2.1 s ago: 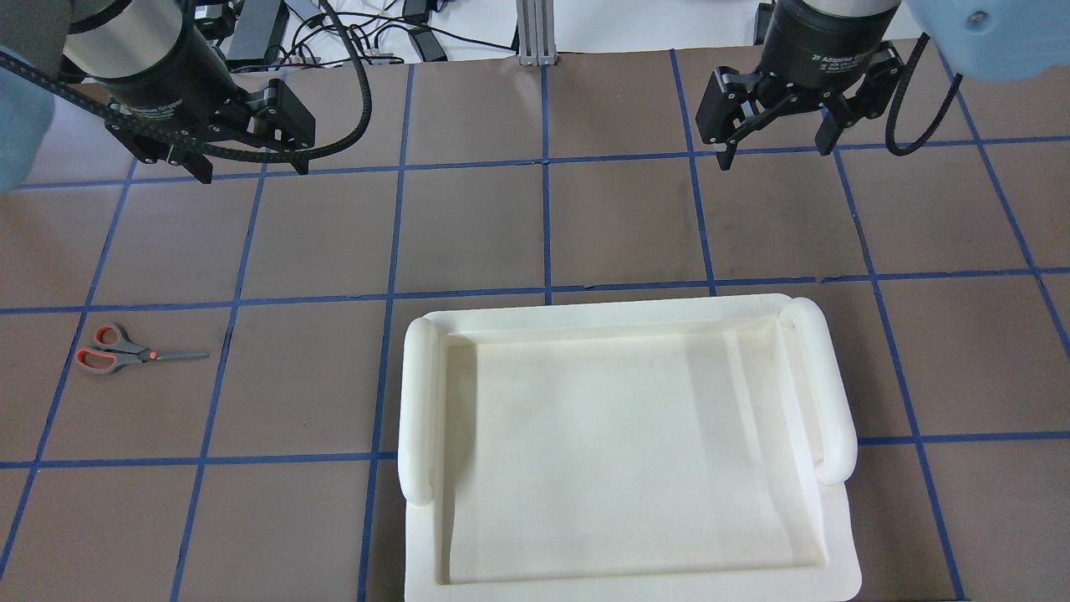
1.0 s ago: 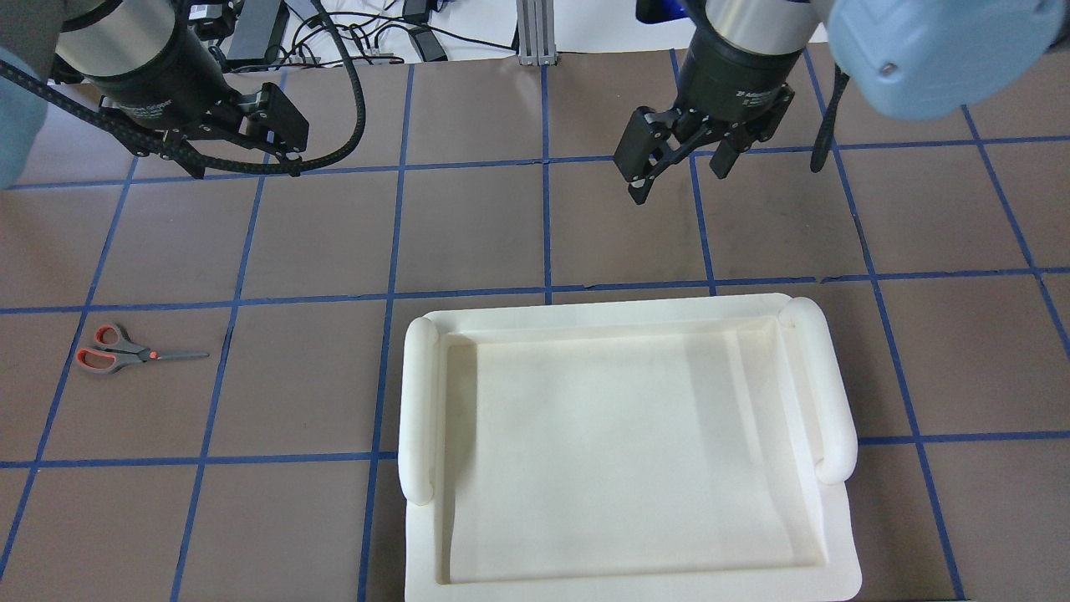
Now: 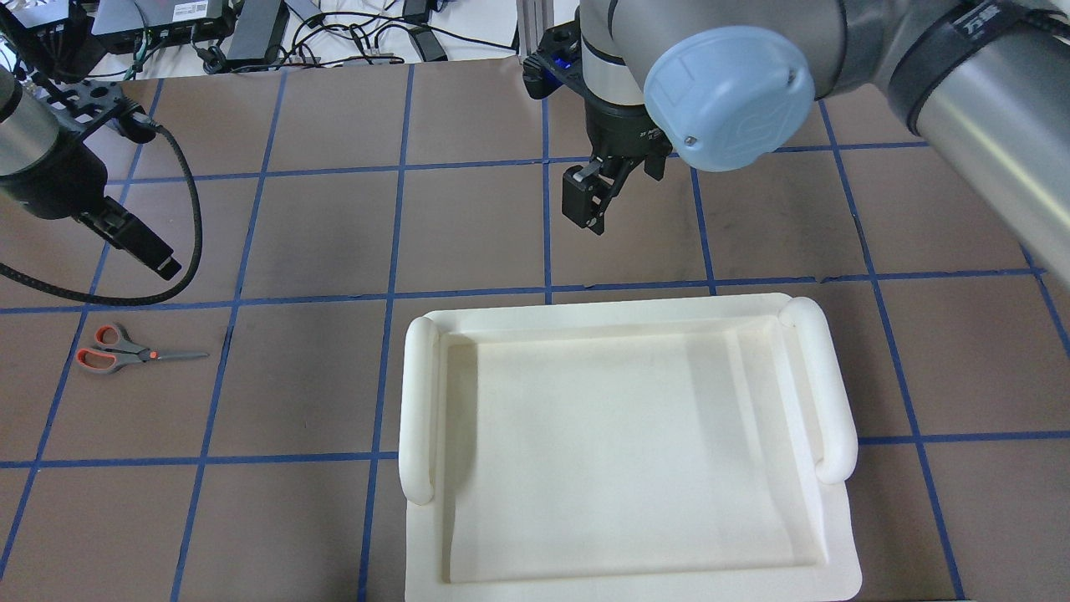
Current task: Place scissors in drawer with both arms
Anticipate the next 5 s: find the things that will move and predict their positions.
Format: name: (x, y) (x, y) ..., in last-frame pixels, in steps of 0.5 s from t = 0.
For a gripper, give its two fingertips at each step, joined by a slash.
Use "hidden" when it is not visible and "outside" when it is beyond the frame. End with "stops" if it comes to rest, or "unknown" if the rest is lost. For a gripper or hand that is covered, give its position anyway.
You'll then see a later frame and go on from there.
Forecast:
orange and grey scissors: (134, 351) (134, 351) (134, 351) (134, 351) (134, 351) (134, 351) (132, 347) (120, 325) (109, 304) (105, 249) (109, 182)
robot's left gripper: (126, 242)/(175, 274) (95, 278)/(106, 327) (123, 282)/(108, 336) (135, 314)/(114, 368) (139, 335)/(118, 389) (140, 342)/(124, 384) (148, 340)/(134, 377) (142, 340)/(134, 362) (123, 306)/(117, 325) (110, 254)/(105, 275) (122, 176)/(117, 199)
robot's right gripper: (597, 228)/(652, 179) (608, 250)/(635, 189) (621, 278)/(615, 216) (599, 270)/(584, 212) (586, 291)/(575, 236) (584, 300)/(576, 249) (587, 312)/(582, 264) (590, 322)/(586, 275) (592, 328)/(588, 281) (595, 337)/(592, 291) (594, 341)/(591, 295)

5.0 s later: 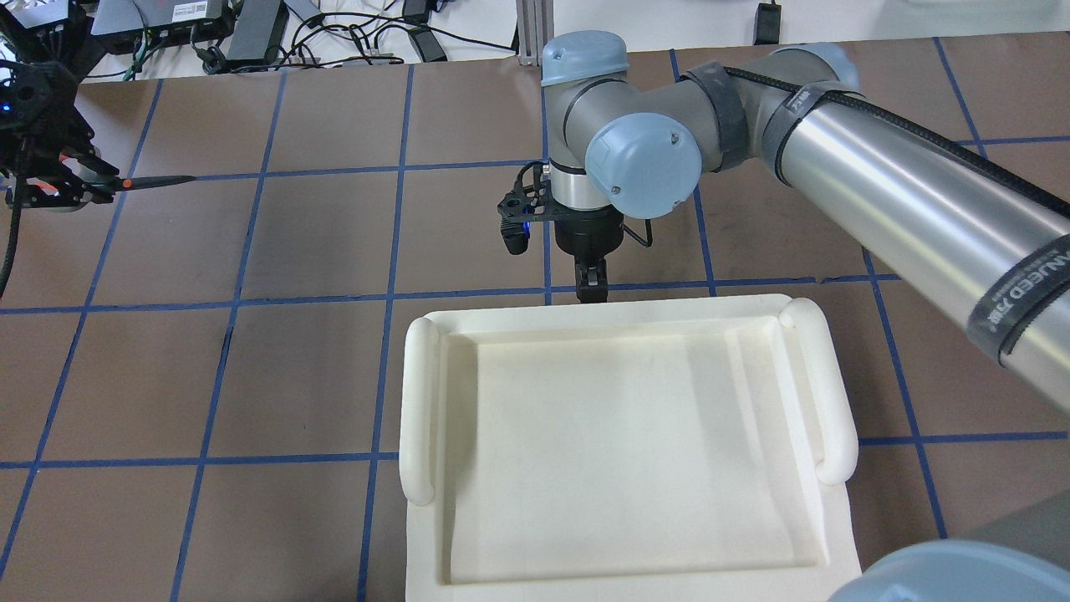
orange and grey scissors: (104, 184) (198, 163) (250, 173) (244, 184) (238, 196) (237, 200) (237, 199) (237, 199) (281, 205) (363, 215) (444, 225)
wooden drawer with white handle: hidden hidden (592, 384) (591, 364) (590, 345) (589, 328) (589, 314) (590, 306) stops
robot's left gripper: (119, 178)/(114, 202) (226, 145)/(222, 169) (260, 167)/(258, 191) (254, 181)/(252, 205) (242, 194)/(239, 217) (243, 194)/(240, 217) (245, 193)/(242, 216) (246, 193)/(243, 216) (250, 194)/(247, 217) (313, 197)/(311, 220) (430, 212)/(431, 235)
robot's right gripper: (594, 341)/(591, 295) (590, 333)/(586, 284) (585, 312)/(580, 261) (581, 290)/(575, 239) (585, 267)/(579, 218) (583, 251)/(577, 204) (584, 237)/(577, 190) (588, 216)/(578, 168) (589, 211)/(579, 164) (596, 199)/(585, 152) (716, 130)/(709, 76)

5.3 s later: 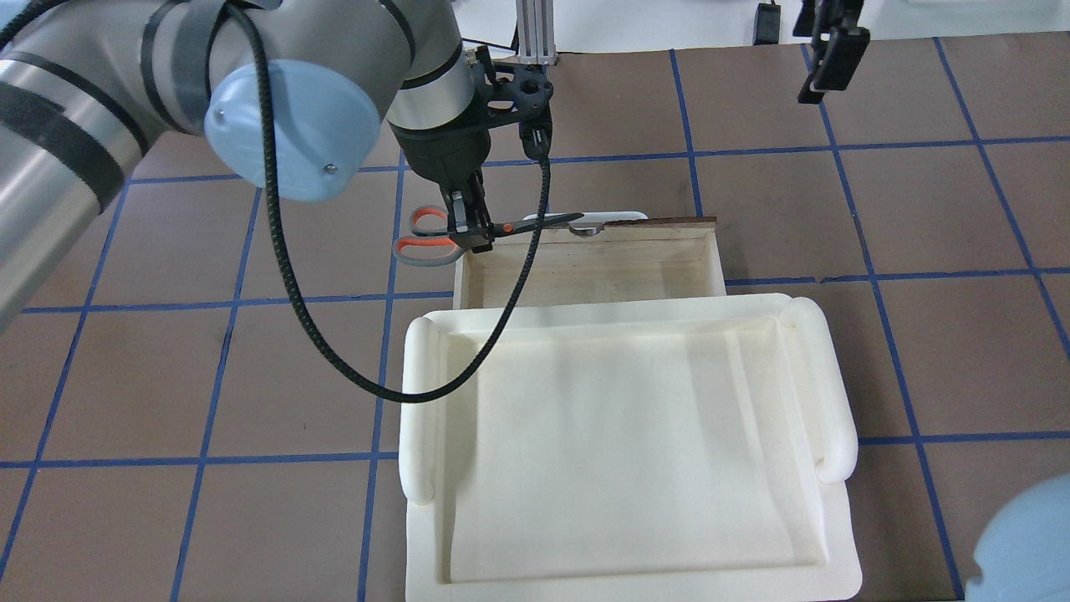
orange and grey scissors: (485, 231) (553, 250) (581, 272) (588, 288) (590, 295) (591, 301) stops
robot's left gripper: (481, 226)/(483, 248) (550, 239)/(553, 260) (577, 274)/(580, 294) (582, 289)/(585, 308) (587, 292)/(590, 311) (591, 286)/(599, 324) (588, 247)/(607, 307) (503, 161)/(551, 215) (361, 120)/(431, 157) (277, 167)/(363, 188) (231, 172)/(321, 180)
robot's right gripper: (804, 101)/(800, 40) (888, 105)/(899, 36) (827, 122)/(861, 59) (810, 125)/(848, 63) (805, 126)/(845, 66) (802, 126)/(843, 66) (803, 126)/(844, 66) (802, 126)/(843, 66) (769, 128)/(828, 77) (734, 123)/(817, 97) (749, 115)/(838, 92)

